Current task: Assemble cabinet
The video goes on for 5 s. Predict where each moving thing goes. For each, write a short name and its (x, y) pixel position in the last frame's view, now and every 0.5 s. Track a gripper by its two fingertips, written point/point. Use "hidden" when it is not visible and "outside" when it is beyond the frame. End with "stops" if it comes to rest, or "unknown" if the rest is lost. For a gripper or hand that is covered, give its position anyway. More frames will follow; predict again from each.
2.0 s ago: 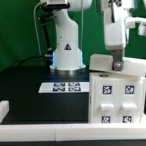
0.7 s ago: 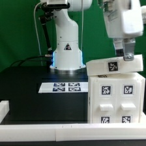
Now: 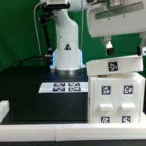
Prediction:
white cabinet top: (115, 65) (115, 65) (115, 65) (115, 65) (115, 65) (115, 65) (115, 65) (116, 65) (117, 66) (118, 66) (116, 66)
gripper: (112, 55)/(141, 54) (109, 56)/(143, 54) (104, 58)/(139, 54) (105, 57)/(134, 53) (109, 55)/(127, 53) (112, 60)/(121, 57) (111, 65)/(121, 62) (111, 65)/(120, 63) (107, 65)/(123, 63) (103, 64)/(127, 63) (104, 64)/(128, 64)

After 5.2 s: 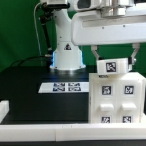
white cabinet top: (114, 66) (115, 67) (116, 67) (117, 67) stops
gripper: (104, 64)/(128, 64) (106, 64)/(127, 64) (111, 64)/(122, 65) (116, 64)/(116, 66) (118, 64)/(114, 67) (121, 58)/(118, 61) (123, 49)/(122, 50) (118, 49)/(138, 46) (114, 51)/outside (110, 52)/outside (109, 54)/(141, 50)

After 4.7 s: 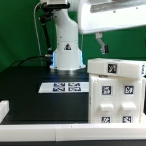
gripper: (109, 52)/(145, 48) (109, 56)/(137, 52) (107, 62)/(129, 57) (104, 69)/(127, 64) (107, 68)/(124, 65) (103, 68)/(127, 65) (104, 67)/(129, 66) (106, 67)/(127, 67) (110, 66)/(121, 67) (117, 65)/(116, 68) (120, 66)/(113, 69)

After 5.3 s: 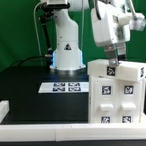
gripper: (122, 62)/(116, 66) (124, 55)/(119, 56) (116, 57)/(132, 56) (113, 57)/(144, 55) (110, 58)/(145, 54) (108, 60)/(140, 56) (110, 62)/(134, 59) (107, 67)/(126, 64) (109, 69)/(122, 67) (107, 69)/(124, 67) (104, 68)/(128, 67)

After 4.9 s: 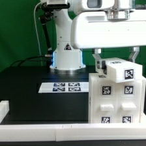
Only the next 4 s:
white cabinet top: (119, 70) (116, 69) (113, 69) (113, 69) (117, 69) (114, 69) (112, 69) stops
white cabinet body with doors: (117, 103) (116, 102) (116, 102) (116, 102) (116, 102) (113, 102) (111, 101) stops
gripper: (105, 68)/(127, 67) (102, 68)/(127, 67) (102, 68)/(126, 67) (106, 68)/(126, 68) (113, 68)/(122, 69) (115, 67)/(114, 70) (116, 67)/(110, 70) (117, 62)/(113, 66) (119, 57)/(116, 60)

